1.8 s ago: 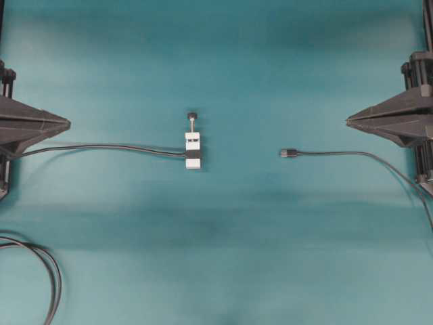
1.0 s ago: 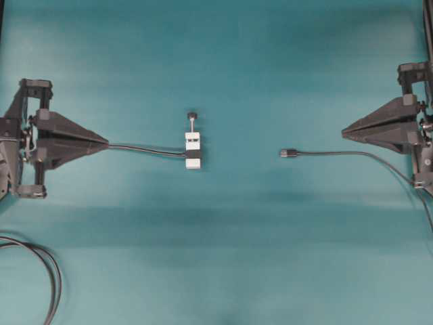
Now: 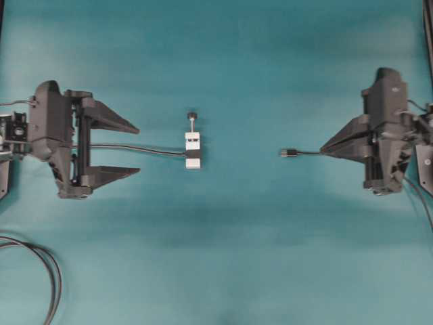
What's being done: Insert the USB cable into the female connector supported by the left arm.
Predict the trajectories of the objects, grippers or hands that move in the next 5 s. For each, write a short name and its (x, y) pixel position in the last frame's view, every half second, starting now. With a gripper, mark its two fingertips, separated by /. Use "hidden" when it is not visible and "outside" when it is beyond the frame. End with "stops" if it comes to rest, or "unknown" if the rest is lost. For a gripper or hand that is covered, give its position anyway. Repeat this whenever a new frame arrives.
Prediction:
left gripper: (139, 131)/(140, 169) (145, 131)/(145, 168) (144, 130)/(145, 168) (143, 130)/(144, 167) (141, 131)/(142, 168) (138, 132)/(140, 168) (136, 132)/(138, 169) (138, 132)/(139, 169) (140, 132)/(142, 168) (146, 130)/(149, 165) (158, 127)/(161, 162)
right gripper: (320, 149)/(321, 152) (310, 146)/(309, 168) (301, 145)/(300, 165) (292, 144)/(291, 162) (288, 144)/(287, 161) (289, 147)/(288, 159) (291, 149)/(290, 157) (280, 148)/(280, 155) (266, 146)/(266, 153) (253, 144)/(253, 151) (236, 146)/(236, 153)

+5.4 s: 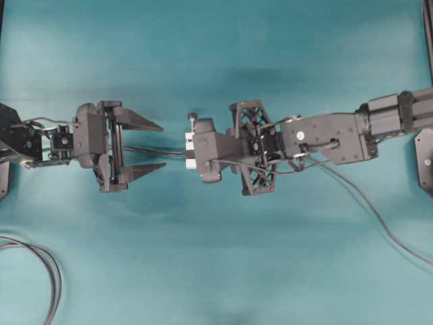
white clamp with female USB connector: (193, 147) (193, 147) (193, 147) (192, 147) (191, 146) (190, 146) (186, 145) stops
left gripper: (163, 129)/(166, 164) (166, 132)/(169, 166) (169, 133)/(172, 167) (172, 134)/(175, 167) (173, 134)/(176, 167) (174, 134)/(177, 168) (176, 136)/(179, 168) (175, 136)/(178, 167) (171, 134)/(174, 164) (174, 131)/(177, 162) (177, 128)/(179, 160)
right gripper: (221, 150)/(221, 157) (213, 150)/(214, 157) (209, 151)/(210, 157) (207, 151)/(208, 157) (206, 150)/(206, 157) (204, 151)/(204, 157) (199, 151)/(200, 158) (198, 151)/(199, 158) (198, 151)/(198, 157) stops

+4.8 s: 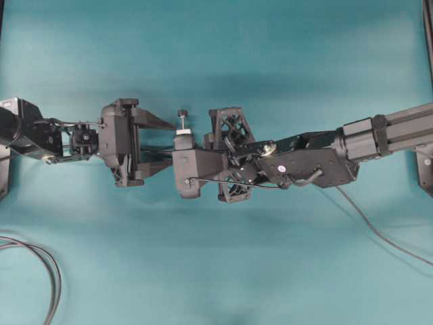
white clamp with female USB connector: (184, 144) (184, 144) (185, 144) (186, 145) (188, 146) (190, 150) (192, 154) (193, 157) stops
left gripper: (177, 128)/(179, 160) (177, 128)/(179, 160) (178, 129)/(180, 160) (180, 129)/(182, 160) (182, 130)/(184, 161) (183, 134)/(184, 166) (184, 139)/(184, 172) (178, 141)/(177, 175) (143, 134)/(143, 169) (106, 121)/(106, 159) (72, 122)/(73, 159)
right gripper: (197, 148)/(198, 154) (197, 148)/(198, 154) (197, 148)/(198, 154) (199, 147)/(199, 154) (200, 147)/(201, 154) (203, 149)/(205, 159) (206, 150)/(209, 166) (216, 148)/(218, 168) (255, 127)/(254, 154) (316, 102)/(314, 132) (361, 95)/(358, 123)

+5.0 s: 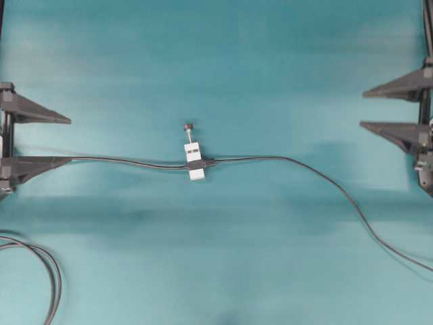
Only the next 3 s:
left gripper: (71, 122)/(72, 159) (66, 129)/(67, 163) (65, 133)/(66, 166) stops
right gripper: (363, 95)/(359, 123) (360, 111)/(359, 139) stops

